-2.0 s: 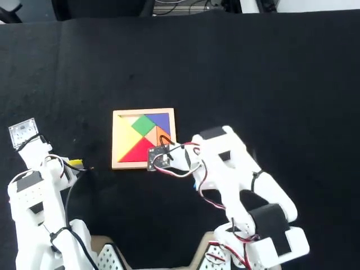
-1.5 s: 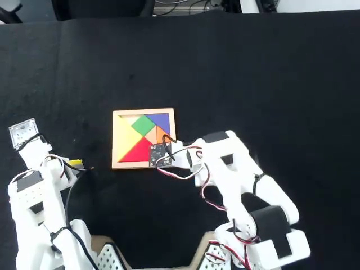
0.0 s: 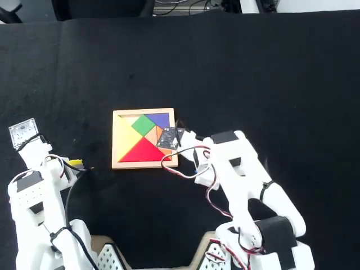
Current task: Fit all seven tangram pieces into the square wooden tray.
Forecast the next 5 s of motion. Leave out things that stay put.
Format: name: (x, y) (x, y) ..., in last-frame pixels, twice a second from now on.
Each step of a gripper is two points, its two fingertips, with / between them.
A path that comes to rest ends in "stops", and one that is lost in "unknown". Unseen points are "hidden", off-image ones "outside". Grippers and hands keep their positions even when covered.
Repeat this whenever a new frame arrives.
small blue triangle: hidden hidden (214, 176) (163, 140) (146, 142) (146, 143) hidden hidden hidden hidden (133, 121)
right gripper: (211, 184)/(217, 176) (212, 182)/(217, 174) (212, 179)/(217, 172) (165, 142)/(168, 134) (157, 114)/(164, 111) (155, 145)/(160, 141) (142, 143)/(147, 139) (136, 132)/(141, 128) (133, 124)/(136, 120) (137, 124)/(141, 120) (139, 124)/(143, 120)

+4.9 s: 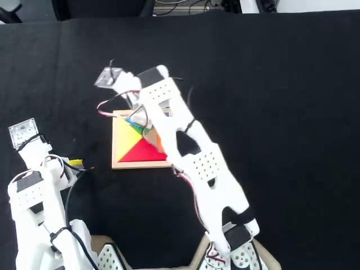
small blue triangle: (134, 122) (127, 118) (129, 116) stops
left gripper: (50, 180)/(82, 161) (50, 180)/(82, 161) (50, 180)/(82, 161) (50, 180)/(82, 161) (50, 180)/(82, 161) (49, 137)/(91, 127) (33, 92)/(85, 87) (41, 107)/(88, 102) (73, 113)/(110, 111) (86, 174)/(116, 169) (90, 184)/(100, 180)
right gripper: (141, 125)/(145, 121) (134, 122)/(138, 118) (131, 117)/(135, 114) (132, 114)/(136, 111) (137, 112)/(141, 109) (220, 54)/(225, 52) (269, 64)/(274, 64) (256, 97)/(260, 97) (227, 100)/(231, 100) (226, 177)/(230, 177) (226, 186)/(231, 186)

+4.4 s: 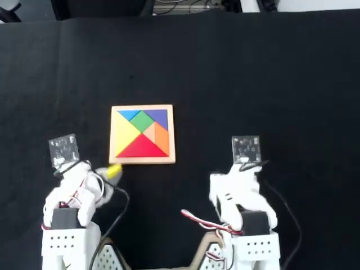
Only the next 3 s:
left gripper: (85, 172)/(120, 167) (90, 184)/(100, 180) stops
right gripper: (226, 175)/(230, 175) (226, 186)/(231, 186) stops

